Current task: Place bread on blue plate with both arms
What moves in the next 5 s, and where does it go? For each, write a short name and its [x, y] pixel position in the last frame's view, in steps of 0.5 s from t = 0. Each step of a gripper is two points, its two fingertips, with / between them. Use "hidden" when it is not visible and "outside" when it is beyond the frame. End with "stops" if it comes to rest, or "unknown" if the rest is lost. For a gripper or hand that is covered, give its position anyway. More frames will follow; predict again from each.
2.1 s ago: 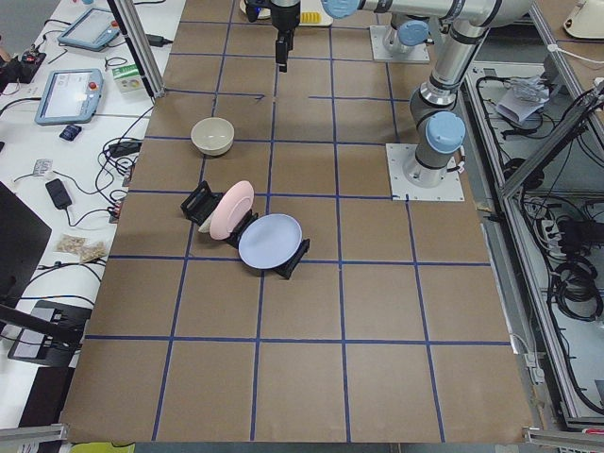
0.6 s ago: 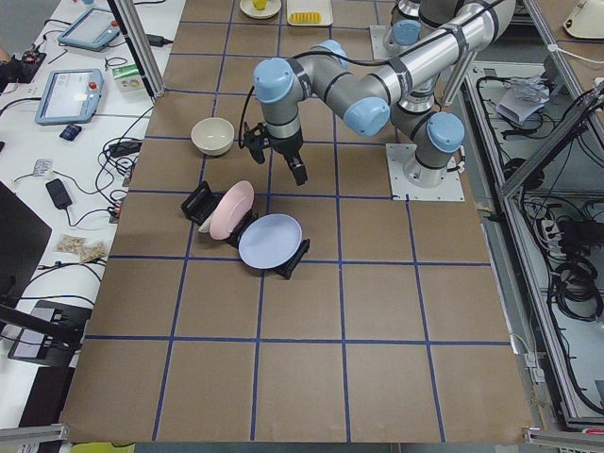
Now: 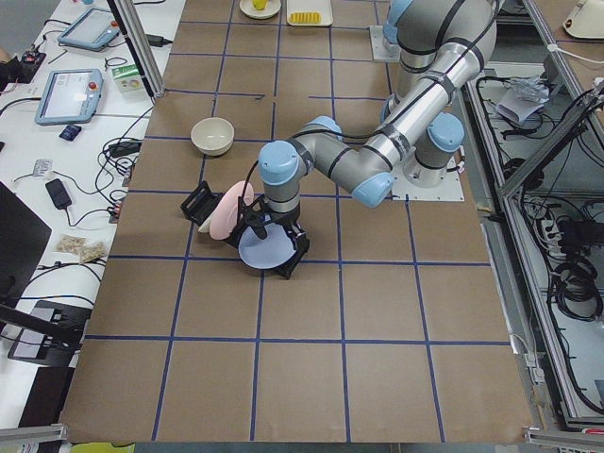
blue plate: [270, 241] [270, 241] [270, 241] [270, 239] [272, 233] [290, 202] [306, 169] [309, 132] [300, 117] [291, 102] [286, 92]
robot's left gripper: [297, 246]/[280, 223] [293, 263]/[276, 241] [290, 268]/[279, 253] [286, 262]/[283, 257] [285, 256]/[285, 256] [298, 236]/[298, 236] [315, 186]/[315, 186] [311, 148]/[311, 148] [291, 120]/[291, 120] [292, 115]/[292, 115] [295, 106]/[295, 106]
robot's right gripper: outside outside [295, 8]/outside [295, 20]/[293, 10] [300, 23]/[298, 13] [302, 25]/[301, 18] [302, 22]/[301, 20] [299, 8]/[299, 7] outside [284, 0]/outside [278, 2]/[278, 1]

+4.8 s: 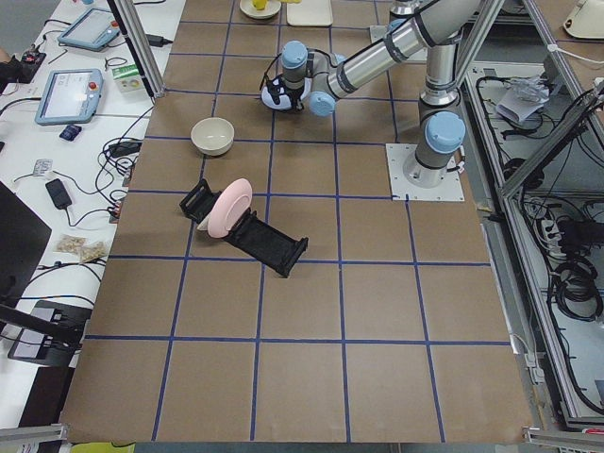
yellow ridged bread: hidden [276, 9] [280, 34] [284, 61] [289, 81] [291, 89] stops
robot's left gripper: [294, 108]/[294, 108] [291, 108]/[288, 102] [283, 115]/[277, 96] [286, 97]/[284, 79] [290, 69]/[291, 50] [292, 68]/[293, 49] [292, 69]/[293, 50] [291, 69]/[293, 50] [284, 67]/[285, 48] stops
robot's right gripper: outside [274, 11]/[274, 10] [280, 35]/[280, 34] [283, 69]/[283, 68] [284, 89]/[284, 88] [289, 93]/[289, 91] [286, 94]/[287, 82] [279, 66]/[282, 54] [285, 22]/[288, 9] [294, 1]/outside outside

